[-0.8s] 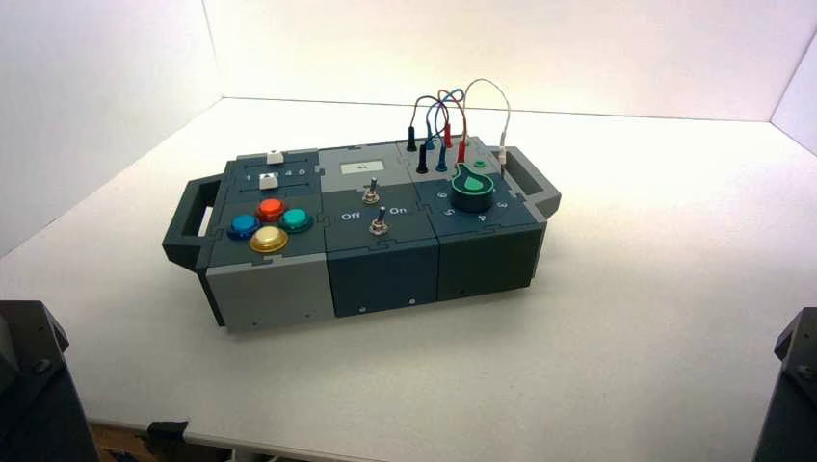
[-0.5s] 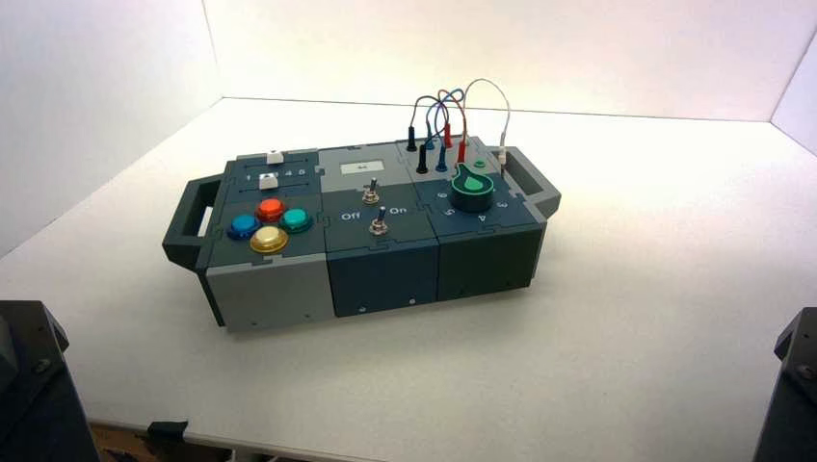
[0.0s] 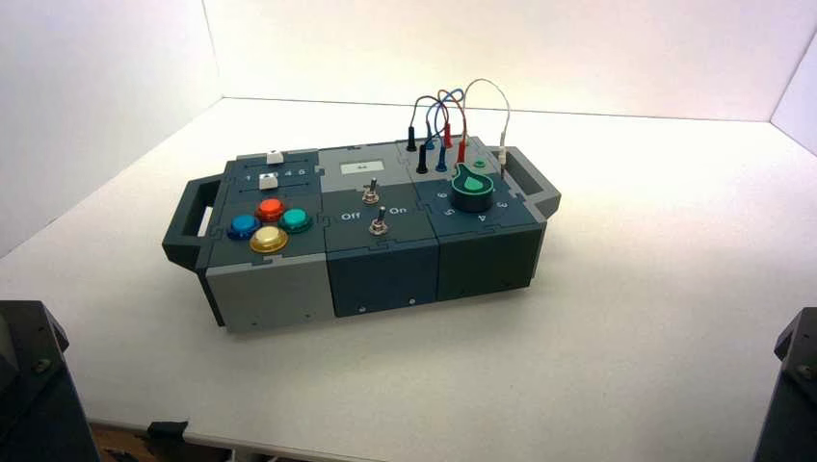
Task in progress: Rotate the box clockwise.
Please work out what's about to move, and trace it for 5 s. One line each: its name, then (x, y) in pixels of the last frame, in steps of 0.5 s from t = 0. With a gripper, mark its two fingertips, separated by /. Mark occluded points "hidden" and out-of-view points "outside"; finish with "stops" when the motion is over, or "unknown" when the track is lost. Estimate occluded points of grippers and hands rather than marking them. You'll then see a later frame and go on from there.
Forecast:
robot's left gripper: outside (102, 29)/(103, 29) (158, 118)/(159, 118) (203, 137)/(204, 137) (255, 199)/(256, 200) (271, 235)/(272, 235) (262, 285)/(263, 286) (278, 314)/(279, 314) (297, 311)/(297, 311) (297, 310)/(298, 310) (272, 322)/(273, 322)
robot's right gripper: outside outside (634, 3)/(635, 3) outside (540, 18)/(540, 18) (511, 49)/(512, 49) (478, 71)/(478, 71) (464, 75)/(464, 75) (443, 104)/(444, 104) (442, 131)/(443, 131) (445, 135)/(445, 135)

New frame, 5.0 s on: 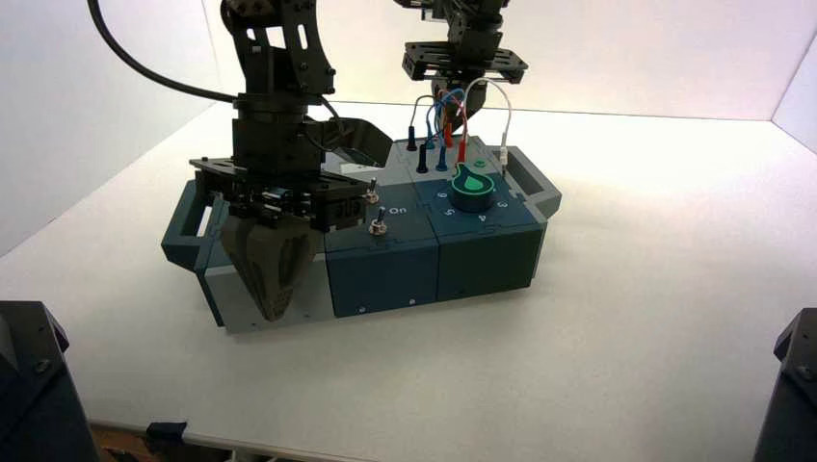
control box with buttons and wires: (365, 231) (368, 235) (369, 237) (372, 231) (376, 226) (383, 228) (392, 233) (402, 236) (413, 237) (418, 238) (421, 238)
robot's left gripper: (272, 322)/(273, 322) (259, 312)/(260, 312) (261, 311)/(262, 311) (249, 296)/(249, 296) (244, 273)/(244, 273) (245, 257)/(245, 257) (246, 247)/(246, 247) (237, 216)/(238, 216) (250, 200)/(251, 201) (274, 175)/(275, 175) (258, 141)/(259, 142)
robot's right gripper: (445, 135)/(445, 135) (450, 138)/(451, 138) (454, 142)/(454, 142) (461, 143)/(461, 143) (469, 146)/(469, 146) (483, 153)/(483, 153) (494, 164)/(494, 164) (505, 175)/(505, 175) (512, 180)/(512, 180) (505, 172)/(505, 172) (517, 123)/(518, 123)

